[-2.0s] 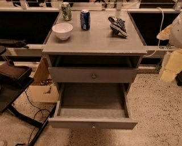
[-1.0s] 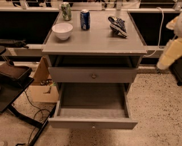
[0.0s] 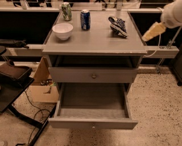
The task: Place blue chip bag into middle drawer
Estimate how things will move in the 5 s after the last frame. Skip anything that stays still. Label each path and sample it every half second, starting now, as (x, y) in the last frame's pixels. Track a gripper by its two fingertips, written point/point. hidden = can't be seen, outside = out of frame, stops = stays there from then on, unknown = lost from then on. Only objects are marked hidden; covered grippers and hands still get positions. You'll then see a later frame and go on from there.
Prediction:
blue chip bag: (118, 27) (118, 27) (118, 27) (118, 27) (118, 27) (118, 27) (117, 27) (116, 27) (116, 28) (125, 18) (138, 8)
robot gripper: (143, 39)/(163, 9) (141, 38)/(160, 9) (136, 35)/(154, 9) (121, 33)/(138, 11) (110, 33)/(127, 13) (107, 34)/(120, 17) (108, 33)/(116, 21) (110, 29)/(115, 23) (113, 26)/(116, 22) (122, 15)/(126, 11) (134, 3)/(138, 0)

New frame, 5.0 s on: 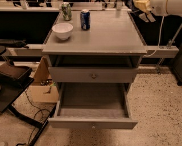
blue chip bag: (138, 8) (136, 33) (146, 61) (150, 74) (148, 75) (136, 89) (126, 98) (119, 102) (115, 104) (113, 107) (110, 109)
robot gripper: (134, 3)/(138, 0) (135, 31)/(139, 25) (147, 59)/(150, 53) (151, 72)/(154, 67) (149, 74)/(152, 69) (137, 88)/(139, 84) (126, 98)/(128, 94) (118, 101)/(121, 97) (115, 103)/(117, 100) (113, 106)/(117, 98) (112, 108)/(117, 97)

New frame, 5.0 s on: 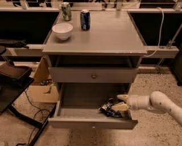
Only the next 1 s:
robot gripper: (112, 108)/(117, 97) (112, 112)/(119, 94) (113, 116)/(121, 92)

